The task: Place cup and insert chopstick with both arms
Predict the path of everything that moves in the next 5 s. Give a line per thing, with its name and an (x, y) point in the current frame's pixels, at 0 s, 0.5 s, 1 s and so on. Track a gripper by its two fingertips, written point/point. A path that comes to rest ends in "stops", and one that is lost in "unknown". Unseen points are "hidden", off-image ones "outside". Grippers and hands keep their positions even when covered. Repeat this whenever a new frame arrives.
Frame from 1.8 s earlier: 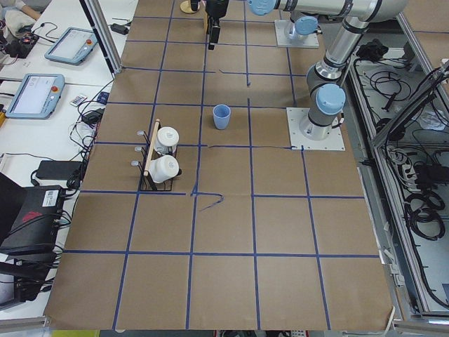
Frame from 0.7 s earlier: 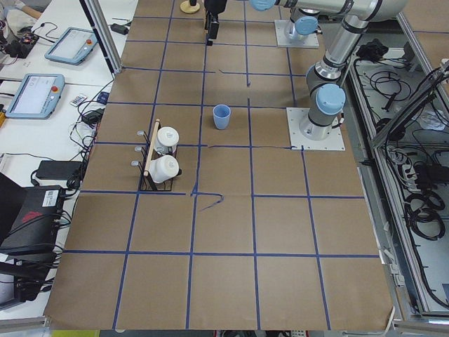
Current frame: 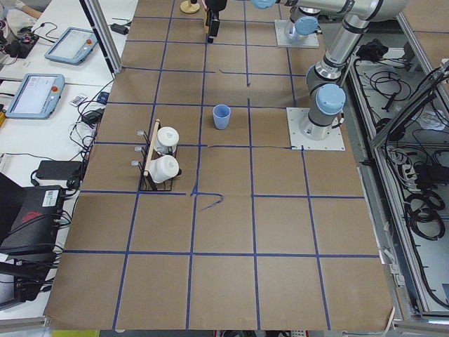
light blue cup: (222, 117) (222, 117) (222, 117) (222, 117) (222, 117) (221, 117) (217, 107) (212, 95) (210, 83) (212, 66) (216, 62)
robot's left gripper: (210, 43)/(208, 28) (210, 43)/(208, 28) (213, 70)/(214, 54) (218, 112)/(218, 95) (224, 126)/(221, 110) (226, 126)/(223, 110) (226, 128)/(224, 117) (221, 118)/(221, 117) (213, 85)/(213, 85) (217, 68)/(217, 68) (222, 66)/(221, 65)
robot's right gripper: outside outside outside outside outside (200, 1)/outside (200, 2)/outside outside outside outside outside

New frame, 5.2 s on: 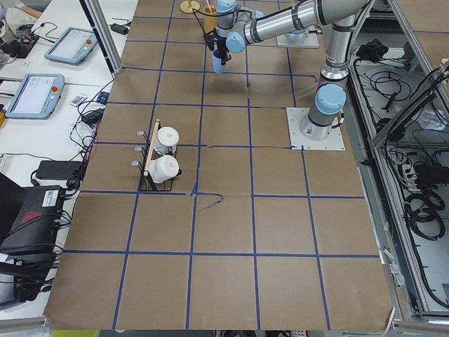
pink chopstick: (209, 10) (209, 7) (210, 6) hidden hidden (210, 28) (214, 37) (220, 50) (219, 53) (216, 55) (216, 55)
robot's left gripper: (224, 66)/(224, 65) (228, 67)/(227, 66) (224, 62)/(220, 53) (214, 53)/(211, 40) stops
robot's right gripper: outside outside outside outside outside (203, 16)/(204, 15) (206, 21)/(207, 20) (210, 25)/(211, 24) (211, 26)/(212, 24) (207, 23)/(213, 14) (204, 12)/(209, 2)

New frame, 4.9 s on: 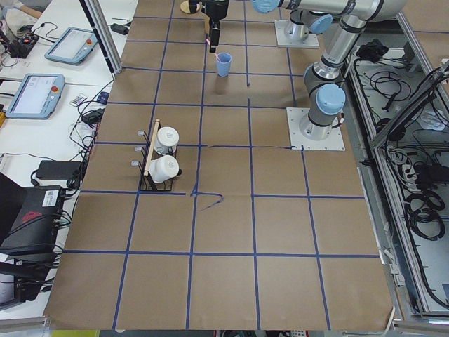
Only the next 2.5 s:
robot's right gripper: (204, 13)/(209, 4) outside outside outside outside outside

